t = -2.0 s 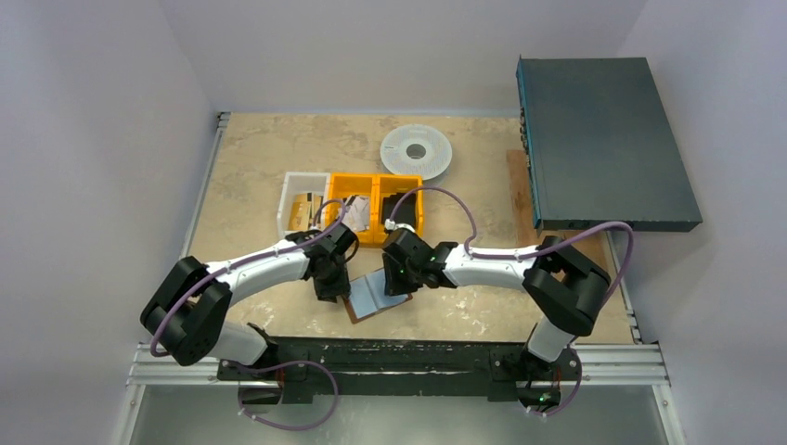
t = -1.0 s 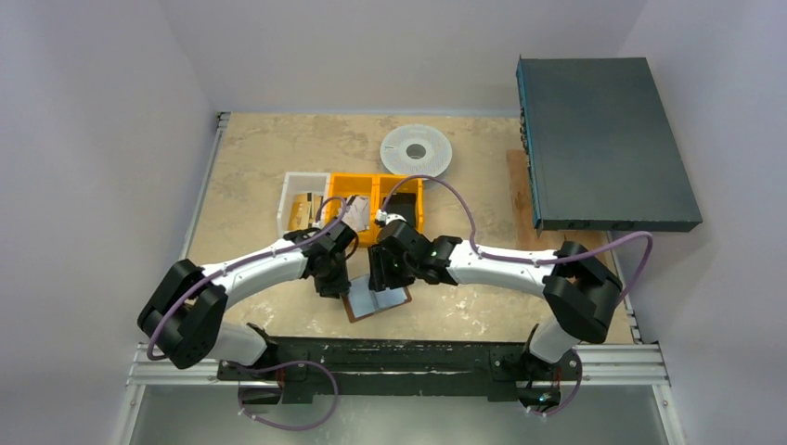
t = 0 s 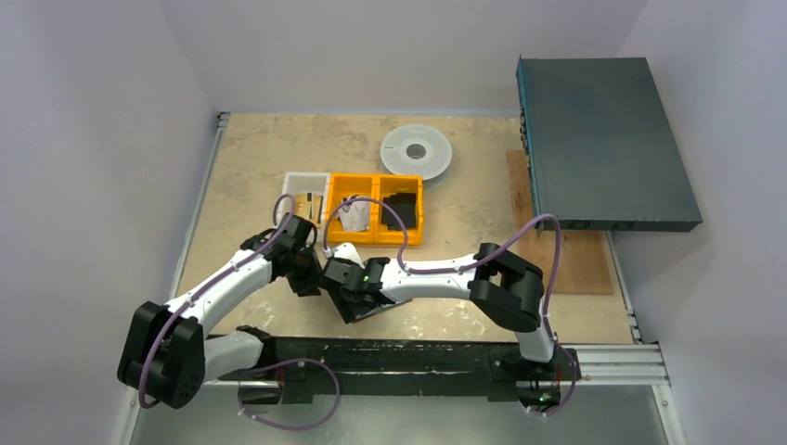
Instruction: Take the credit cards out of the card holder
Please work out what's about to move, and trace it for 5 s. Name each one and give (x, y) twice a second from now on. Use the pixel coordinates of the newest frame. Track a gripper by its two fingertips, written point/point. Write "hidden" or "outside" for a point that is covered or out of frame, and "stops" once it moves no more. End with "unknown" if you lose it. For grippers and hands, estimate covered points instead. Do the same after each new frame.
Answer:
brown card holder: (376, 294) (376, 294) (376, 294) (376, 294) (375, 293) (370, 295) (378, 294) (391, 294) (393, 295) (389, 296) (385, 296)
robot's left gripper: (321, 292)/(328, 288) (326, 293)/(333, 289) (336, 300)/(342, 297) (344, 299)/(348, 296) (341, 299)/(342, 299) (338, 295)/(339, 295) (329, 299)/(331, 298) (347, 292)/(349, 291) (369, 292)/(370, 292) (361, 295)/(362, 295) (356, 298)/(357, 298)
robot's right gripper: (352, 311)/(375, 296) (356, 308)/(367, 302) (360, 304)/(363, 303) (361, 296)/(364, 295) (363, 298)/(365, 297) (363, 298)/(365, 297) (371, 297)/(373, 297) (378, 299)/(379, 298) (378, 295)/(380, 295) (400, 298)/(401, 298) (412, 300)/(420, 300)

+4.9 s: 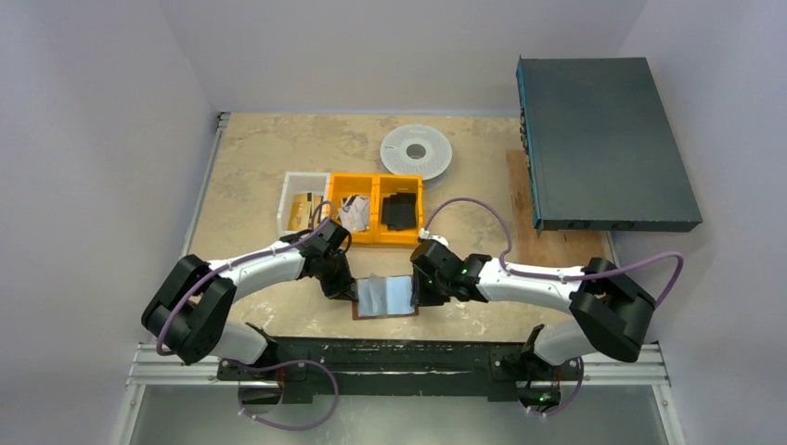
robot's left gripper: (357, 298)/(358, 297) (354, 300)/(355, 299) (356, 298)/(356, 298) (366, 293)/(367, 293) (380, 293)/(381, 293) (378, 289)/(380, 289) (349, 292)/(352, 291) (344, 298)/(347, 297) (346, 299)/(349, 298) (354, 300)/(358, 299) (358, 298)/(360, 297)
robot's right gripper: (412, 302)/(418, 302) (394, 287)/(412, 285) (406, 292)/(415, 291) (400, 291)/(406, 290) (402, 286)/(412, 285) (394, 288)/(401, 287) (382, 290)/(388, 289) stops

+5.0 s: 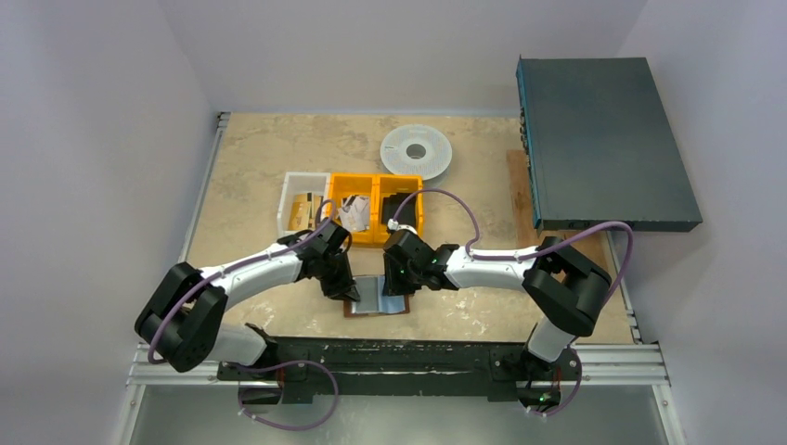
brown card holder: (376, 295) (379, 294) (390, 290) (399, 286) (402, 284) (405, 286) stops
black credit card: (364, 294) (370, 293) (382, 288) (396, 284) (402, 282) (410, 283) stops
robot's left gripper: (358, 298)/(360, 297) (365, 293)/(366, 293) (379, 285)/(380, 285) (393, 278)/(393, 278) (403, 281)/(404, 281) (419, 278)/(425, 277) (409, 282)/(417, 281) (398, 285)/(405, 284) (404, 283)/(410, 282) stops
robot's right gripper: (384, 293)/(389, 292) (384, 293)/(389, 292) (390, 293)/(396, 292) (399, 277)/(409, 276) (414, 271)/(424, 271) (427, 272)/(439, 272) (428, 282)/(438, 282) (426, 281)/(431, 282) stops

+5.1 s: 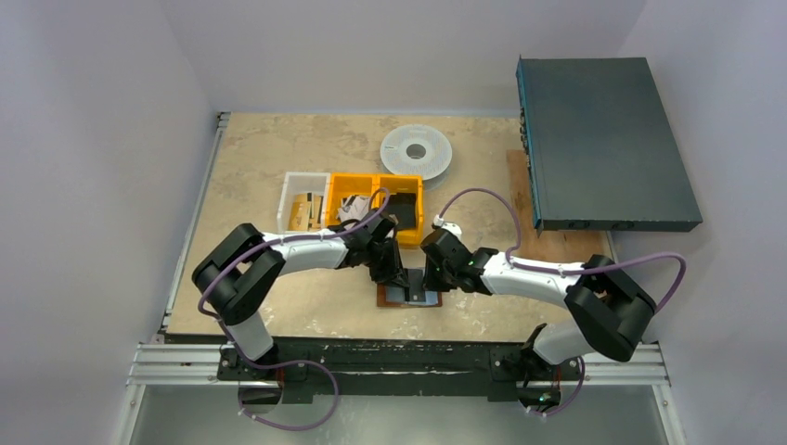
black credit card: (414, 285) (410, 285) (403, 285) (386, 283) (383, 251) (392, 207) (398, 210) stops
robot's left gripper: (406, 285)/(408, 284) (400, 284)/(402, 283) (396, 284)/(397, 284) (384, 283)/(386, 282) (379, 254)/(380, 254) (391, 200)/(392, 200) (379, 195)/(398, 192) (353, 231)/(370, 228) (362, 282)/(378, 279) (371, 288)/(386, 286) (382, 290)/(385, 290)
robot's right gripper: (423, 285)/(425, 285) (419, 283)/(422, 283) (419, 283)/(421, 283) (423, 284)/(426, 285) (413, 263)/(427, 264) (411, 254)/(441, 255) (409, 256)/(443, 257) (409, 261)/(443, 261) (422, 277)/(446, 275) (428, 284)/(448, 283) (432, 285)/(448, 284)

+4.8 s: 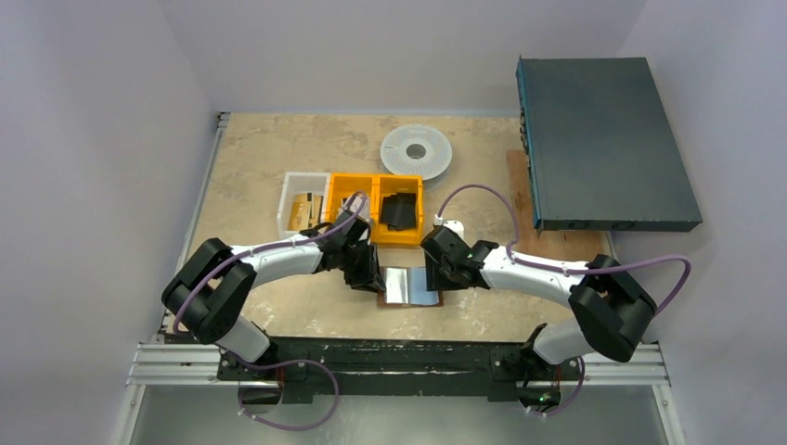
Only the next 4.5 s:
brown card holder: (409, 286) (412, 286) (407, 285) (395, 285) (390, 289) (390, 290) (387, 289) stops
robot's left gripper: (380, 289)/(385, 288) (384, 290)/(385, 289) (386, 284)/(389, 283) (390, 282)/(393, 281) (393, 291)/(403, 287) (392, 292)/(405, 286) (387, 289)/(402, 284) (380, 285)/(393, 282) (370, 280)/(384, 277) (328, 252)/(360, 247)
robot's right gripper: (431, 285)/(447, 284) (433, 285)/(448, 284) (424, 286)/(437, 284) (403, 291)/(416, 289) (404, 292)/(417, 291) (410, 290)/(423, 289) (409, 288)/(422, 287) (402, 287)/(414, 286) (402, 289)/(413, 288) (387, 251)/(421, 250)

